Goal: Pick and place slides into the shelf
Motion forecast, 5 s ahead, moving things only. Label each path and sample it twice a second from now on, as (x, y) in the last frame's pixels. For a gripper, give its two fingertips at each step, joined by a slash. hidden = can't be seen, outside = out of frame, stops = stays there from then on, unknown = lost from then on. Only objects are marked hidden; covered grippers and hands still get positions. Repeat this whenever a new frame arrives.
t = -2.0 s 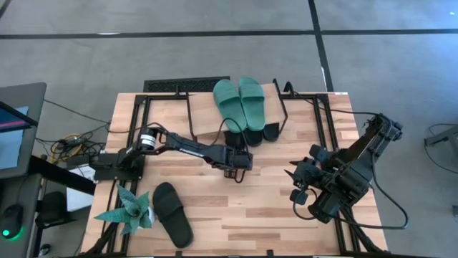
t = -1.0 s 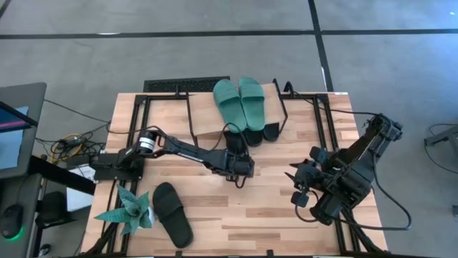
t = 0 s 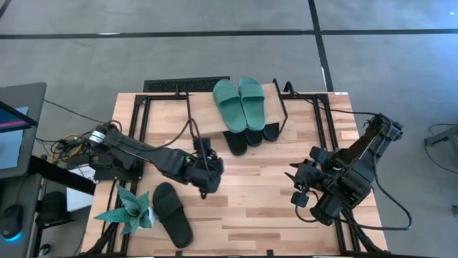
robot's left gripper: (217, 156)/(218, 167) (201, 179)/(202, 190) (187, 201)/(188, 212) (180, 206)/(181, 216) (173, 207)/(175, 218) (172, 206)/(174, 216) (173, 205)/(176, 215) (172, 205)/(175, 214) (170, 204)/(173, 213) (168, 201)/(171, 210) (170, 203)/(170, 203)

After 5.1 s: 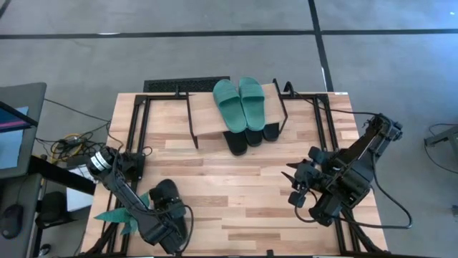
black slide sandal: (172, 211) (186, 206) (203, 193) (216, 179) (216, 169) (214, 163) (214, 152) (213, 151) stops
robot's left gripper: (170, 202)/(170, 203) (183, 193)/(183, 193) (200, 179)/(200, 179) (215, 164)/(215, 164) (214, 158)/(214, 158) (214, 153)/(214, 153) (214, 140)/(214, 140) (211, 141)/(211, 141) (212, 137)/(212, 137) (213, 137)/(214, 140) (212, 135)/(215, 142)

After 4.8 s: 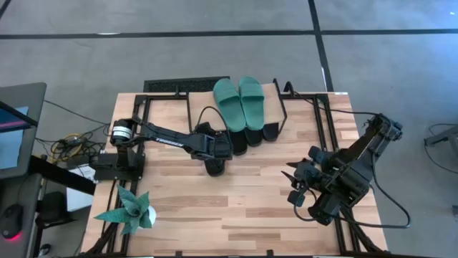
black slide sandal: (211, 149) (211, 149) (212, 150) (212, 150) (212, 150) (212, 150) (212, 150) (211, 146) (209, 134) (208, 130) (208, 130)
robot's left gripper: (212, 135)/(214, 141) (213, 139)/(215, 146) (216, 145)/(218, 153) (218, 166)/(218, 168) (222, 173)/(222, 173) (221, 178)/(221, 178) (217, 179)/(217, 179) (217, 171)/(217, 171) (218, 160)/(218, 160) stops
robot's right gripper: (282, 171)/(285, 164) (281, 172)/(285, 165) (281, 172)/(285, 165) (282, 173)/(285, 166) (281, 173)/(285, 166) (279, 179)/(283, 172) stops

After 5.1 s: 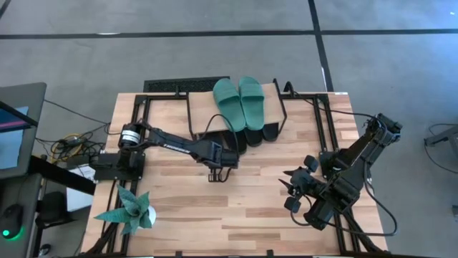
robot's left gripper: (219, 160)/(219, 160) (231, 164)/(231, 168) (242, 162)/(242, 166) (244, 154)/(245, 156) (244, 154)/(244, 154) (241, 155)/(241, 155) (240, 153)/(240, 153) (237, 153)/(237, 153) (235, 154)/(235, 154) (229, 160)/(229, 160) (221, 158)/(221, 158)

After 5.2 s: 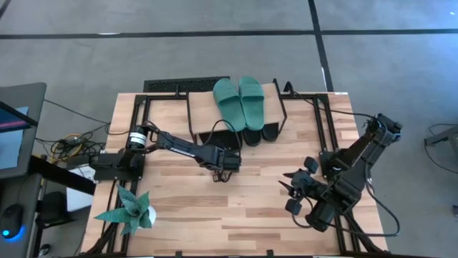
robot's left gripper: (220, 158)/(220, 158) (217, 155)/(217, 155) (223, 165)/(223, 165) (236, 150)/(236, 150) (200, 113)/(200, 113) (193, 107)/(193, 107) (195, 95)/(195, 95) (181, 103)/(181, 103) (174, 113)/(174, 113) (170, 122)/(170, 122) (166, 123)/(166, 123)
robot's right gripper: (279, 181)/(282, 175) (279, 181)/(282, 175) (280, 183)/(283, 177) (281, 179)/(283, 172) (285, 164)/(286, 156) (309, 132)/(308, 124) (314, 126)/(313, 118) (315, 134)/(314, 128) (316, 140)/(315, 134) (314, 142)/(313, 136) (303, 149)/(302, 143)

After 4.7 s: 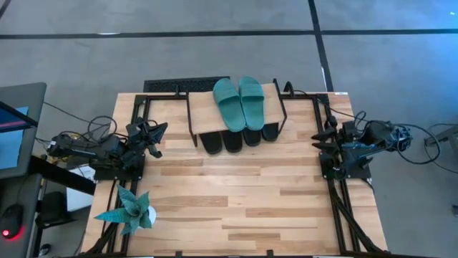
robot's left gripper: (169, 123)/(169, 123) (166, 122)/(166, 122) (165, 121)/(165, 121) (166, 121)/(166, 121) (170, 126)/(170, 126) (172, 128)/(172, 128) (179, 146)/(179, 146) (181, 155)/(181, 155) (183, 157)/(183, 157) (182, 160)/(182, 160) (182, 164)/(182, 164)
robot's right gripper: (312, 144)/(311, 138) (299, 148)/(298, 142) (294, 151)/(293, 146) (292, 150)/(290, 145) (288, 155)/(286, 150) stops

